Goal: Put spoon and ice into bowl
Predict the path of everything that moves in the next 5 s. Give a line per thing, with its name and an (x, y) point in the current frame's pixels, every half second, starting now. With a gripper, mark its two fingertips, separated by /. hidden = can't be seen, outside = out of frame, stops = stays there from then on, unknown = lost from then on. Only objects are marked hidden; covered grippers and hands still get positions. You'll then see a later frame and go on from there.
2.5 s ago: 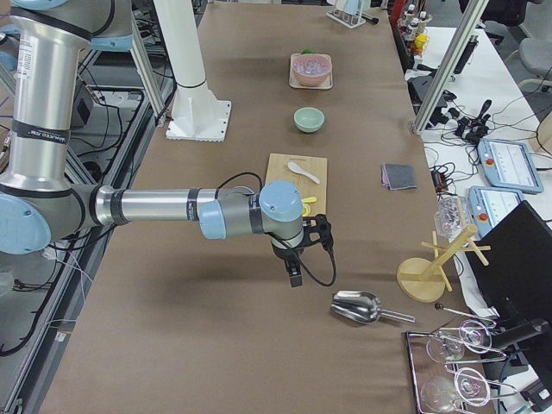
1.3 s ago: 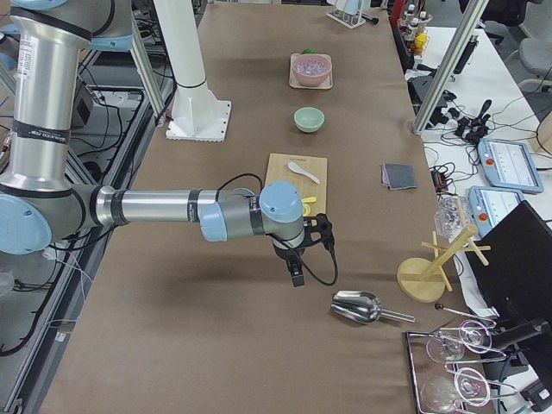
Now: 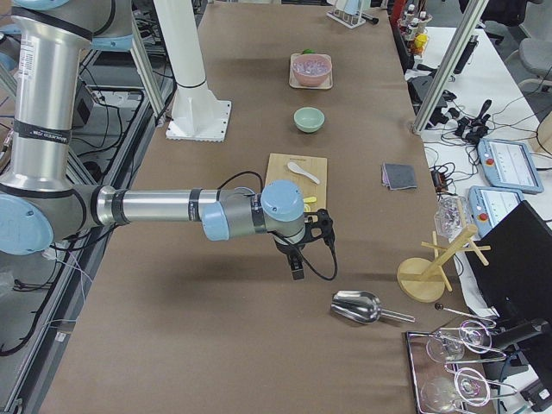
white plastic spoon: (303, 172) (303, 172) (303, 172) (303, 172) (303, 172) (303, 172) (303, 172) (303, 172) (303, 170) (308, 150) (314, 131)
robot's left gripper: outside/(300, 4) (302, 5)/(299, 9) (309, 10)/(306, 13) (308, 21)/(304, 23) (309, 28)/(304, 32) (310, 33)/(304, 37) (310, 38)/(303, 42) (311, 43)/(303, 47) (311, 46)/(304, 50) (308, 49)/(300, 53) (304, 51)/(296, 57)
robot's right gripper: (291, 243)/(298, 272) (303, 219)/(306, 246) (313, 188)/(313, 211) (311, 170)/(309, 190) (308, 162)/(303, 180) (307, 163)/(301, 179) (309, 166)/(303, 179) (308, 171)/(304, 180) (306, 173)/(305, 177) (311, 160)/(309, 163) (317, 133)/(315, 135)

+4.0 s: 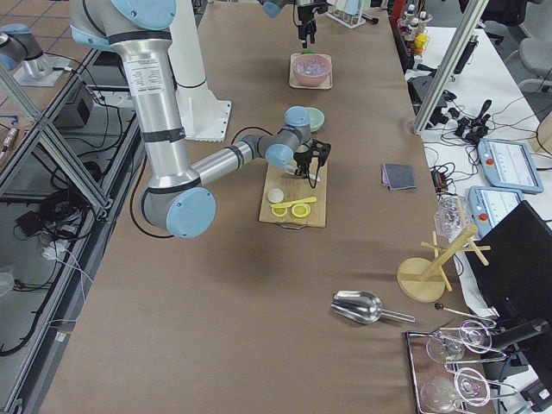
white plastic spoon: (303, 172) (308, 152) (313, 132) (317, 120) stops
robot's left gripper: (311, 45)/(304, 50) (308, 49)/(301, 53) (304, 51)/(296, 57) (302, 54)/(295, 60) (300, 57)/(292, 63) (300, 59)/(293, 65) (301, 61)/(294, 67) (300, 62)/(294, 67) stops
robot's right gripper: (306, 174)/(305, 177) (310, 162)/(309, 165) (317, 134)/(315, 137) (320, 118)/(318, 120) (321, 116)/(319, 119) (324, 113)/(320, 118) (330, 108)/(319, 122) (325, 109)/(314, 124) stops

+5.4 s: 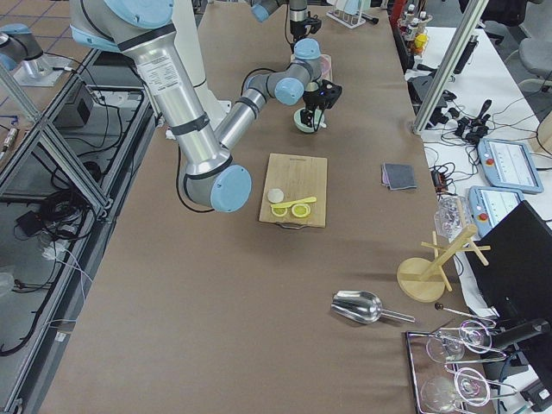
robot's left gripper: (299, 60)/(297, 63) (305, 75)/(304, 78) (311, 101)/(310, 104) (311, 95)/(309, 105) (312, 54)/(307, 65) (316, 16)/(309, 26) outside/(303, 0) outside stops
robot's right gripper: (321, 111)/(310, 126) (320, 131)/(311, 150) (320, 157)/(314, 178) (322, 161)/(317, 182) (318, 167)/(316, 189) (314, 181)/(314, 204) (308, 197)/(309, 222) (301, 213)/(303, 239) (297, 230)/(299, 259) (295, 233)/(295, 262) (295, 233)/(296, 263)

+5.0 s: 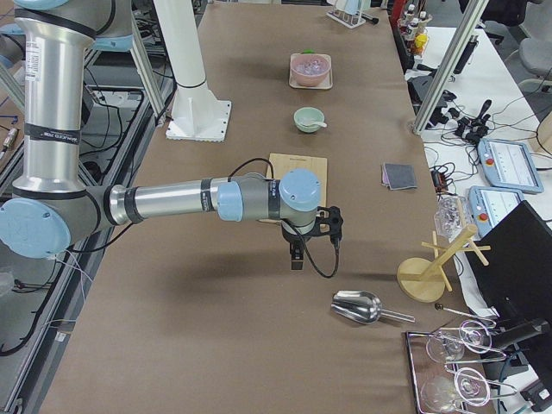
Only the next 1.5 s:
robot's right gripper: (295, 233)/(296, 263) (293, 240)/(293, 269) (287, 246)/(287, 276) (285, 249)/(285, 279)

